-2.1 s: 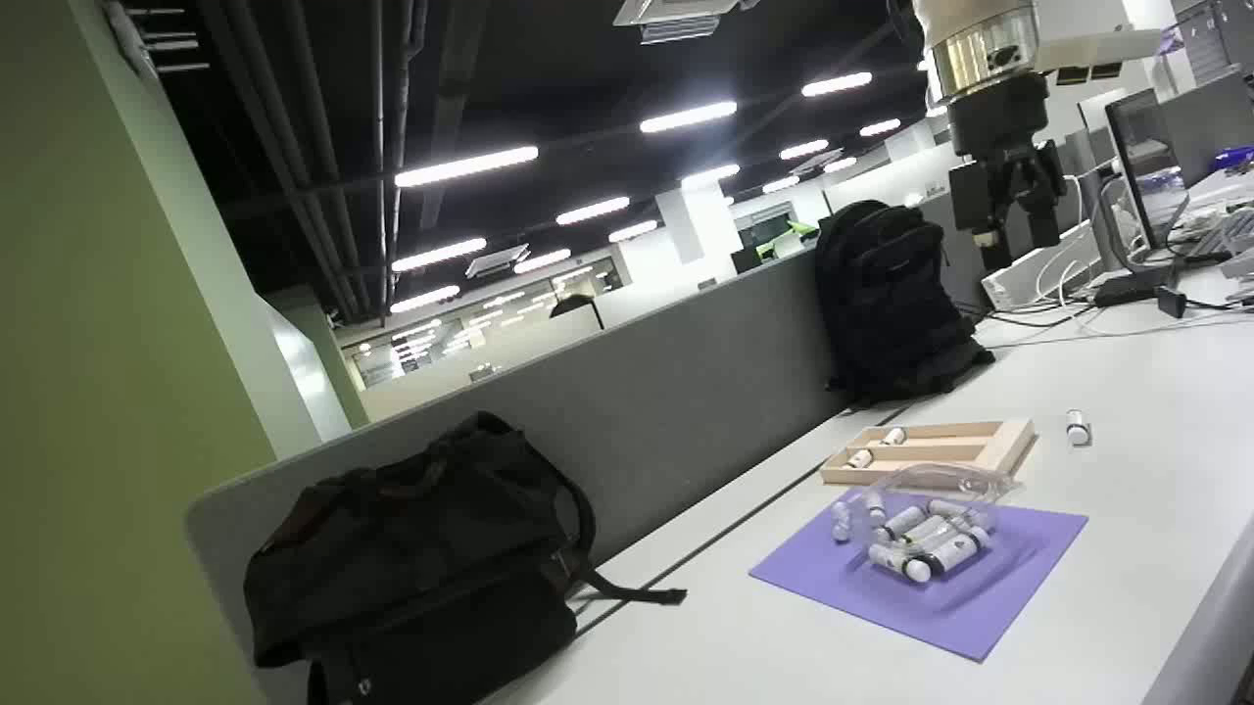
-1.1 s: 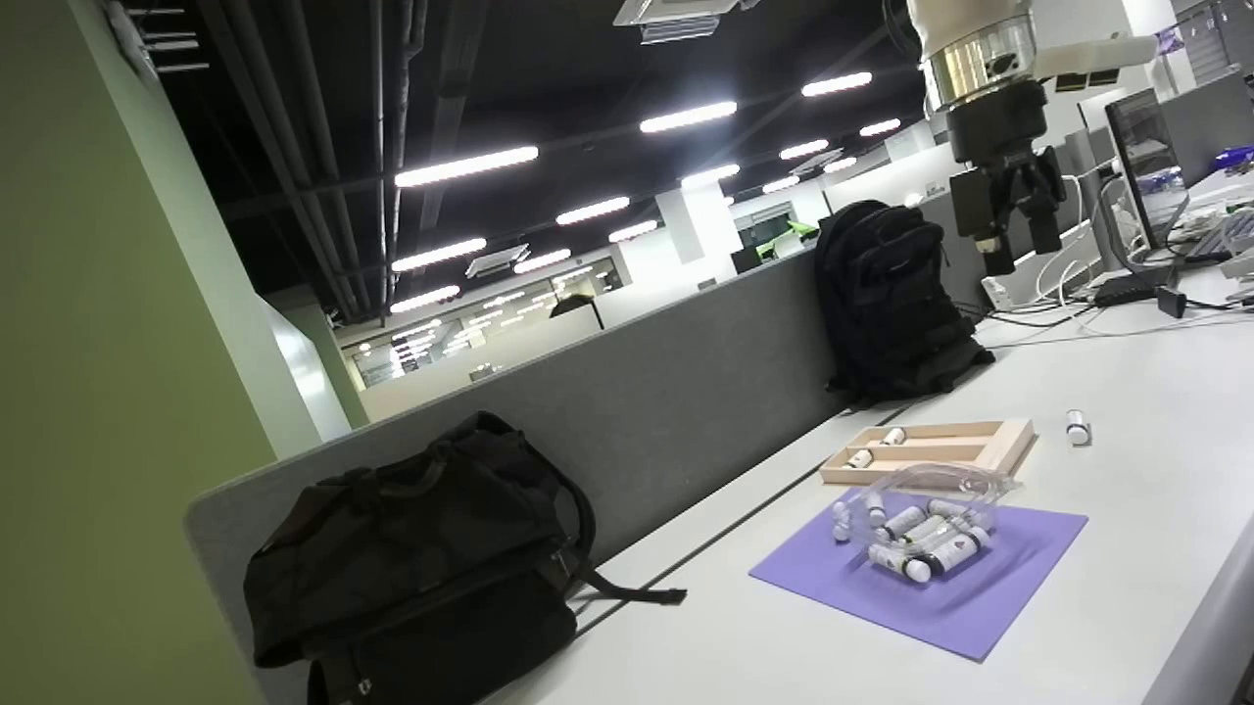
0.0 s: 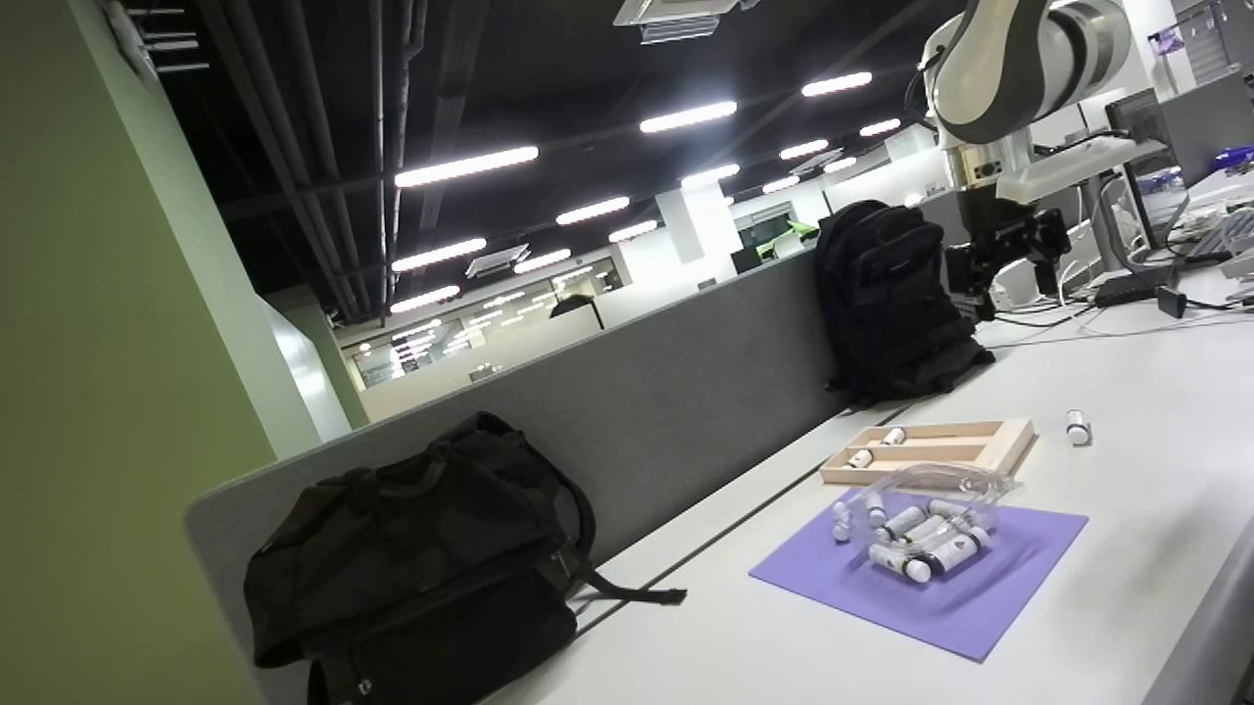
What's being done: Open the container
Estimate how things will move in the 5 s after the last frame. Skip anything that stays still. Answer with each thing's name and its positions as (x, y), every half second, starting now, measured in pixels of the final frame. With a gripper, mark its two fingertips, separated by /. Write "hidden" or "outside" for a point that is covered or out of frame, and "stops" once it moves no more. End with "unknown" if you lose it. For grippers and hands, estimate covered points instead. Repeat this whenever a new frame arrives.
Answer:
gripper: (1044, 292)/(988, 317) (1027, 299)/(974, 321) (963, 333)/(915, 343) (1016, 424)/(963, 427) (1076, 445)/(1019, 453) (1073, 453)/(1016, 457) (1073, 448)/(1019, 444) (1067, 444)/(1015, 440) (1033, 453)/(989, 442) (1025, 464)/(984, 450) (1016, 475)/(976, 457)

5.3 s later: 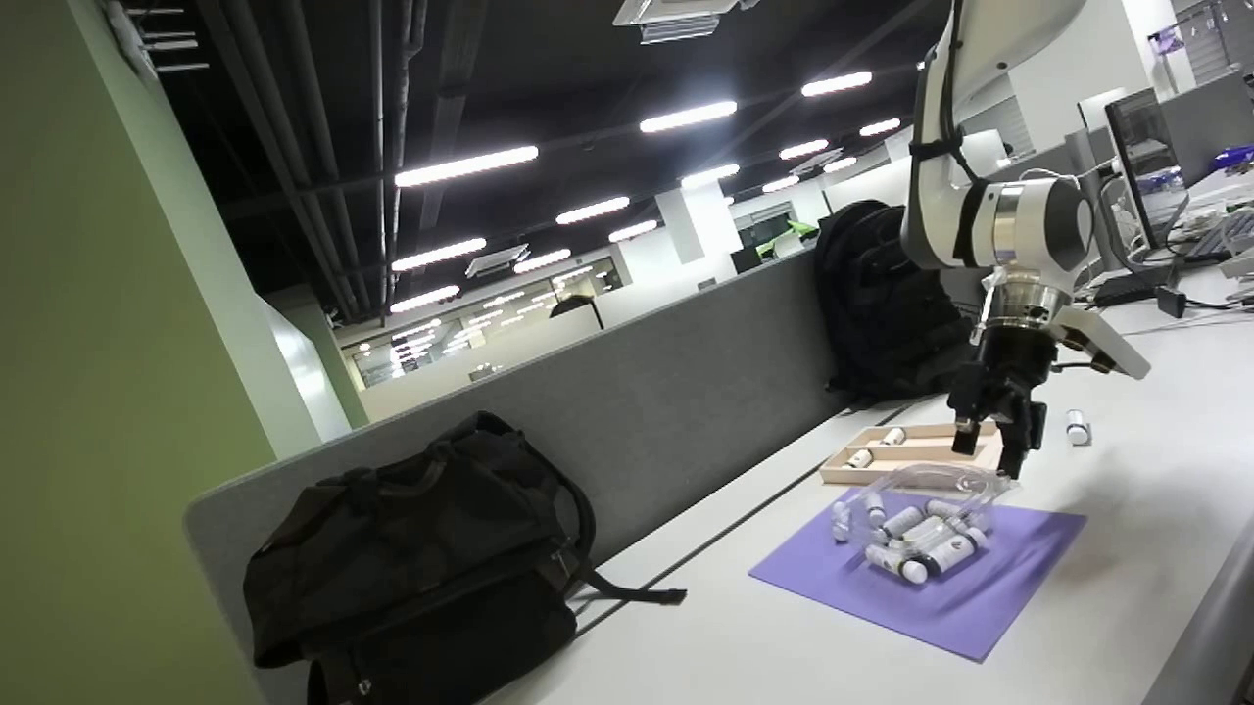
clear plastic container lid: (927, 507) (910, 496) (890, 470) (874, 448) (864, 439) (863, 437) (906, 484) (927, 507) stops
gripper: (1008, 477)/(968, 456) (983, 468)/(944, 440) (953, 445)/(918, 413) (932, 421)/(900, 387) (917, 399)/(889, 365) (909, 385)/(884, 355) (905, 377)/(883, 363) (947, 407)/(910, 386) (1017, 468)/(967, 449) (1022, 483)/(969, 461) (1018, 478)/(963, 456)

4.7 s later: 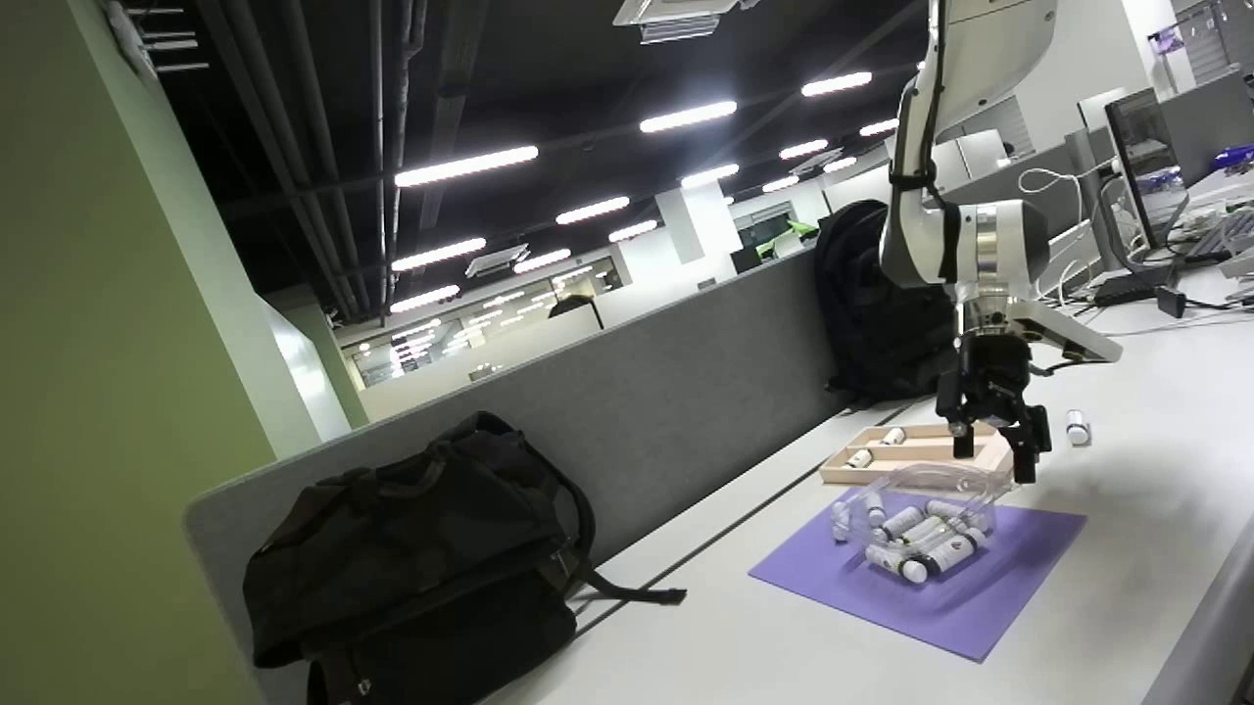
clear plastic container lid: (927, 507) (925, 506) (915, 497) (897, 478) (879, 460) (863, 445) (859, 440) (874, 457) (924, 506) stops
gripper: (1025, 481)/(970, 460) (1004, 474)/(953, 449) (982, 463)/(939, 431) (963, 448)/(926, 409) (940, 423)/(909, 380) (923, 401)/(896, 359) (912, 388)/(889, 347) (909, 379)/(887, 339) (916, 385)/(891, 348) (981, 440)/(937, 410) (1014, 481)/(966, 453)

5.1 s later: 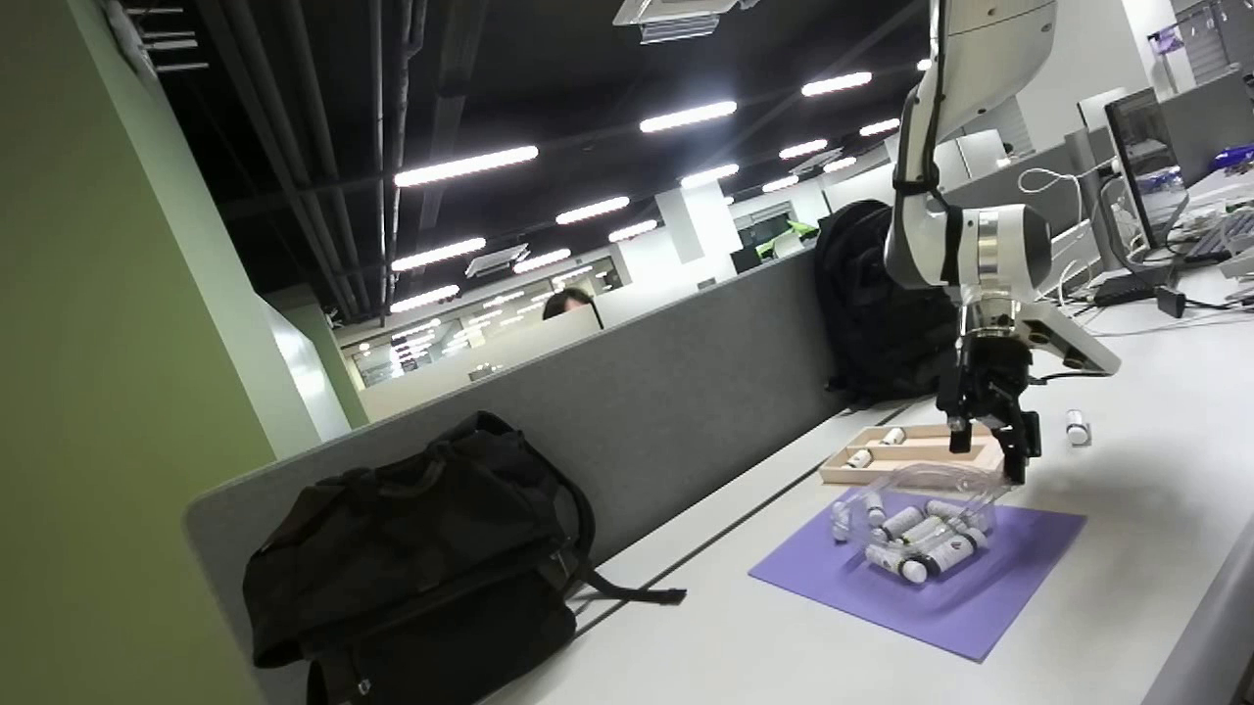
clear plastic container lid: (927, 507) (921, 509) (917, 509) (913, 502) (900, 489) (882, 472) (856, 451) (854, 443) (854, 441) (847, 439) (837, 480)
gripper: (1014, 483)/(966, 455) (1005, 481)/(963, 450) (993, 472)/(957, 436) (984, 466)/(949, 429) (979, 454)/(945, 415) (949, 439)/(918, 396) (917, 409)/(892, 364) (912, 396)/(888, 351) (910, 392)/(887, 349) (901, 391)/(879, 353) (884, 389)/(862, 356)

